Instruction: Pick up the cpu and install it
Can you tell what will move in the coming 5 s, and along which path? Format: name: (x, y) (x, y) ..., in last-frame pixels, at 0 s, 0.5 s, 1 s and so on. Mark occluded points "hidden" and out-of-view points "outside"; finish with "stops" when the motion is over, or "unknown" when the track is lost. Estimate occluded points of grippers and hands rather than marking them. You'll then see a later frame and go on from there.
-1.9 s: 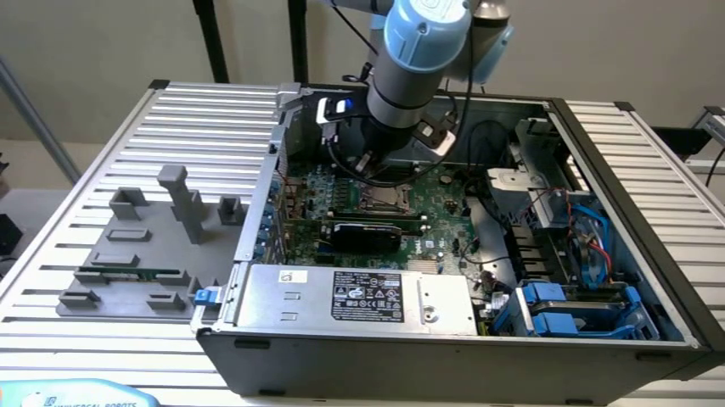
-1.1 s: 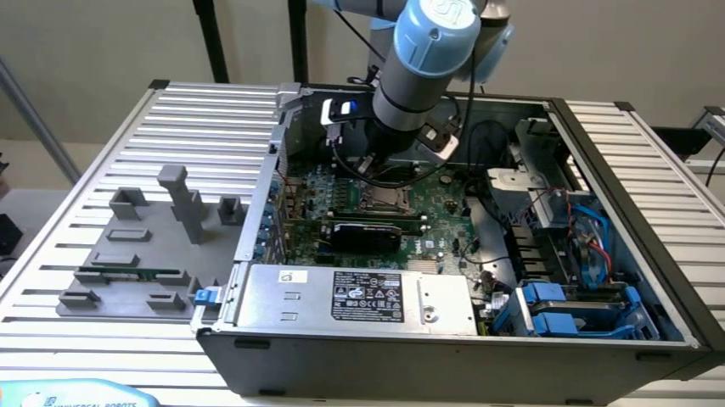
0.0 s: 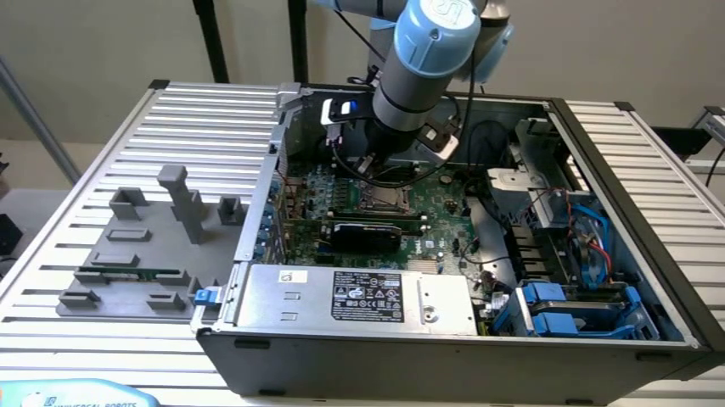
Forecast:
small square CPU chip: (372, 176) (371, 176) (371, 176) (370, 176) (370, 176) (372, 176) (375, 177) (378, 177) (381, 178) stops

